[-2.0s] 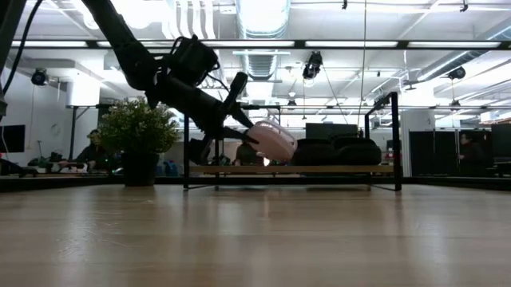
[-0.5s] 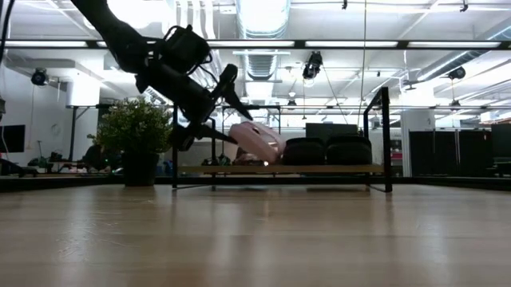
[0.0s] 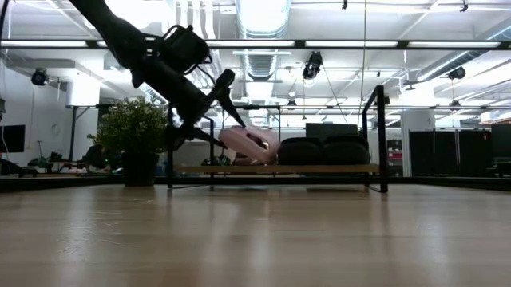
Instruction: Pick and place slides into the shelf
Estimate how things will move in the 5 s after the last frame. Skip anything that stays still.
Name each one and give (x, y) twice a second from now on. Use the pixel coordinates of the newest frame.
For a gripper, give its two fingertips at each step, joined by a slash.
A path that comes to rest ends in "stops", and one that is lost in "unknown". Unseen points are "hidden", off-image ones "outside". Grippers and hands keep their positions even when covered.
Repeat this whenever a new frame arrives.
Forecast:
pink slide sandal: (249, 144) (242, 147) (235, 150) (230, 152) stops
wooden shelf with black metal frame: (278, 151) (272, 150) (268, 150) (264, 150) stops
black slide sandal: (300, 151) (294, 151) (290, 151) (285, 151) stops
black slide sandal: (346, 151) (341, 151) (337, 151) (332, 151) stops
robot's left gripper: (227, 146)/(242, 127) (219, 151)/(235, 134) (210, 157)/(228, 141) (202, 150)/(222, 136) (215, 106)/(230, 87) (237, 1)/outside outside outside outside (82, 14)/outside (6, 64)/(3, 20)

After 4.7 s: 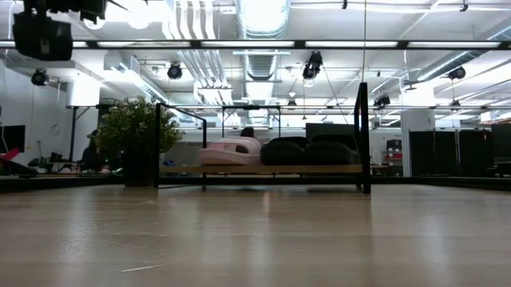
robot's left gripper: (59, 35)/outside outside outside outside outside outside outside outside outside outside outside

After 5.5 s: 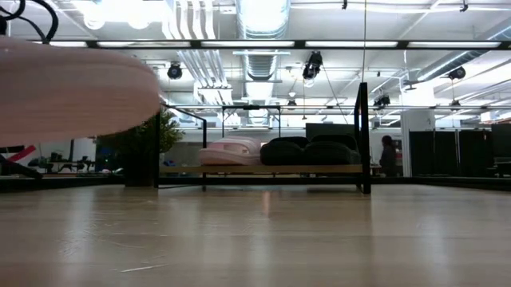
pink slide sandal: (52, 91) (80, 38) (28, 4) hidden hidden hidden hidden hidden (275, 34) (258, 73) (241, 88)
robot's left gripper: outside outside outside outside outside outside (221, 3)/(221, 1) (238, 30)/(238, 28) (236, 50)/(236, 49) (223, 67)/(223, 66) (211, 74)/(210, 73)

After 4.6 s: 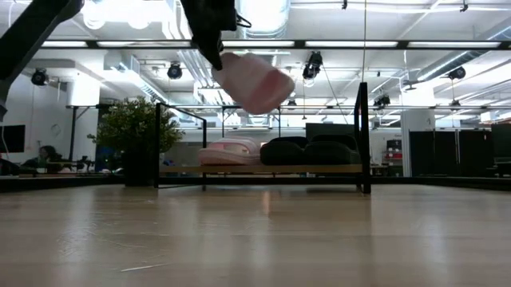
pink slide sandal: (253, 82) (238, 89) (231, 78) (224, 77) (219, 82) (219, 80) (229, 67) (239, 55) (256, 49) (273, 58) (267, 71)
robot's left gripper: (220, 70)/(220, 69) (209, 71)/(209, 71) (202, 57)/(202, 57) (200, 54)/(200, 54) (192, 54)/(191, 55) (197, 53)/(197, 53) (201, 46)/(201, 46) (203, 40)/(203, 40) (218, 39)/(217, 38) (234, 43)/(234, 43) (232, 47)/(232, 47)
robot's right gripper: outside outside outside outside outside outside outside outside/(282, 12) outside/(273, 16) (264, 17)/(269, 32) (261, 33)/(266, 47)

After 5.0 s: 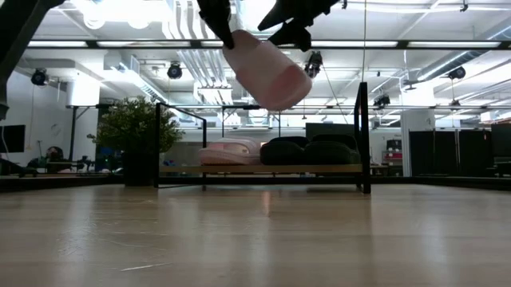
pink slide sandal: (267, 71) (273, 67) (279, 63) (280, 66) (282, 65) (283, 61) (287, 53) (269, 28) (265, 28) (260, 28) (259, 27)
robot's left gripper: (232, 47)/(232, 47) (233, 47)/(233, 47) (238, 44)/(238, 44) (239, 44)/(239, 44) (238, 43)/(238, 43) (240, 41)/(241, 40) (227, 29)/(228, 27) outside outside (194, 6)/(198, 7) (198, 2)/(201, 10)
robot's right gripper: (261, 33)/(266, 47) (265, 35)/(271, 51) (261, 45)/(268, 61) (262, 52)/(267, 63) (264, 57)/(265, 60) (267, 50)/(269, 54) (271, 41)/(273, 44) (260, 21)/(262, 26) (264, 8)/(266, 13) (266, 27)/(268, 32) (273, 33)/(274, 38)

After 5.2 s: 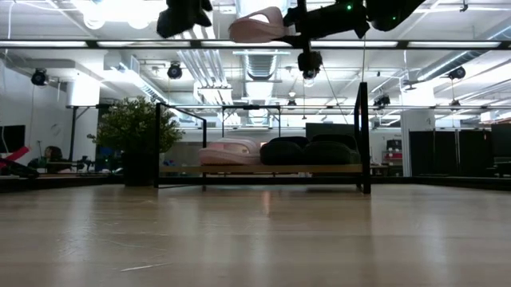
pink slide sandal: (259, 26) (257, 22) (252, 19) (247, 22) (242, 16) (241, 12) (239, 9) (237, 6) (233, 9) (229, 11) (224, 23)
robot's left gripper: (208, 11)/(209, 23) (215, 11)/(218, 25) (214, 5)/(217, 18) (217, 9)/(218, 23) (219, 12)/(219, 26) (220, 13)/(221, 26) (223, 16)/(223, 18) (221, 11)/(222, 13) (215, 7)/(215, 8) outside (203, 23)/(203, 25)
robot's right gripper: (272, 32)/(273, 38) (269, 30)/(270, 35) (266, 27)/(266, 32) (260, 33)/(261, 38) (256, 23)/(256, 29) (252, 23)/(253, 28) (250, 18)/(251, 24) (246, 1)/(249, 23) (249, 1)/(253, 24) outside outside

